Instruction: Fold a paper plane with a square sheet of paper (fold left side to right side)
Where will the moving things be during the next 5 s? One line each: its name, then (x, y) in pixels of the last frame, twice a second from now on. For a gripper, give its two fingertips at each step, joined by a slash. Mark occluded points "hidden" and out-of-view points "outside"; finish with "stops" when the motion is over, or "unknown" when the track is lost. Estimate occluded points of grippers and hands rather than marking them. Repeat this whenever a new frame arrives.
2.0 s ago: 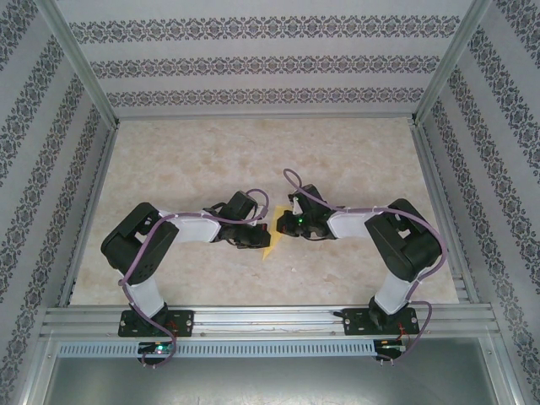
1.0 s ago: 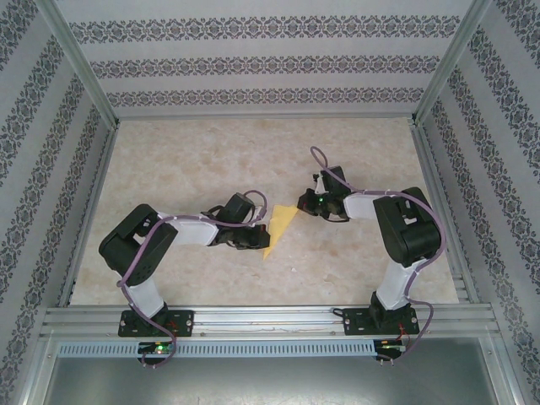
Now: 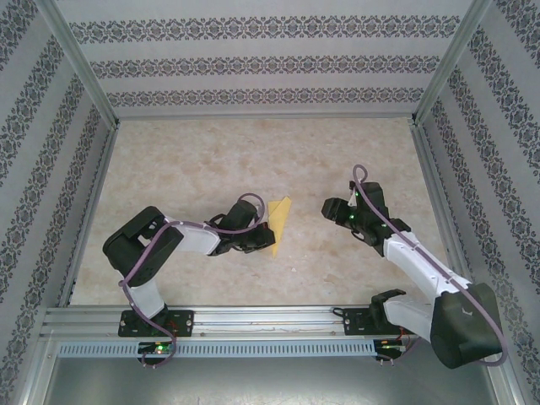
robot's left gripper: (274, 241)/(274, 241) (277, 239)/(280, 237) (271, 220)/(278, 219) (220, 210)/(236, 208) (197, 213)/(215, 209) (196, 214)/(214, 210) (195, 216)/(213, 212) (197, 217)/(215, 213) (203, 214)/(219, 210) stops
robot's right gripper: (326, 207)/(338, 211) (331, 210)/(346, 216) (324, 215)/(341, 220) (285, 217)/(308, 215) (264, 222)/(286, 217) (270, 224)/(284, 220) (279, 223)/(283, 222) (289, 215)/(289, 215) (289, 217)/(289, 217) (285, 220)/(285, 220) (285, 219)/(288, 220)

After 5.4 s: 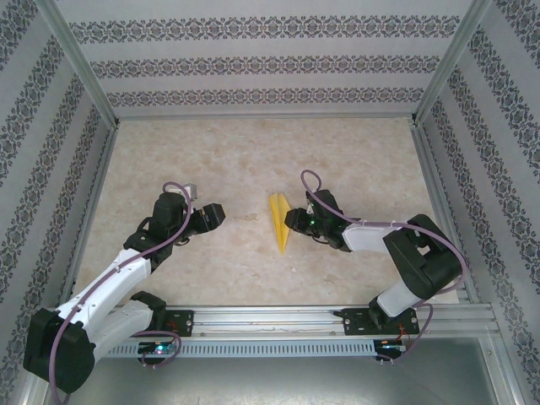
yellow folded paper plane: (280, 219) (280, 219) (280, 219) (280, 219) (280, 219) (280, 219) (279, 214) (278, 199) (278, 185) (277, 179) (275, 180)
robot's left gripper: (205, 215)/(222, 210) (194, 208)/(216, 204) (183, 206)/(211, 204) (180, 209)/(208, 209) (180, 209)/(209, 211) (180, 210)/(209, 213) (180, 211)/(209, 213) (181, 210)/(210, 213) stops
robot's right gripper: (287, 219)/(292, 221) (291, 216)/(304, 218) (291, 226)/(312, 226) (276, 222)/(296, 220) (276, 225)/(290, 223) (277, 228)/(285, 227) (279, 229)/(280, 229) (278, 212)/(278, 212) (277, 189)/(277, 189) stops

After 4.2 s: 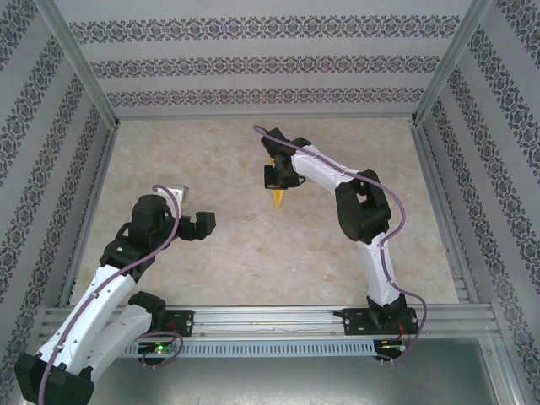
robot's left gripper: (183, 211)/(212, 215) (184, 211)/(212, 216) (184, 211)/(212, 216) (184, 211)/(212, 216) (184, 212)/(212, 216) (184, 212)/(212, 216) (184, 212)/(212, 216) (181, 211)/(210, 215) (168, 206)/(198, 206) (152, 196)/(185, 194) (147, 193)/(180, 190)
robot's right gripper: (276, 187)/(276, 187) (275, 190)/(276, 190) (272, 190)/(277, 190) (270, 192)/(278, 192) (269, 194)/(279, 193) (269, 193)/(280, 192) (268, 189)/(283, 187) (272, 190)/(292, 188) (294, 191)/(325, 190) (345, 196)/(378, 198) (361, 200)/(392, 204)

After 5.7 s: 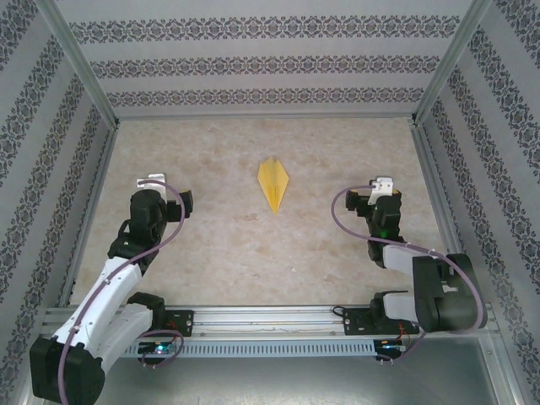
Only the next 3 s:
robot's left gripper: (151, 193)/(184, 192) (153, 194)/(184, 192) (156, 192)/(186, 191) (162, 188)/(191, 189) (162, 194)/(191, 195) (163, 185)/(191, 186) (163, 186)/(191, 187)

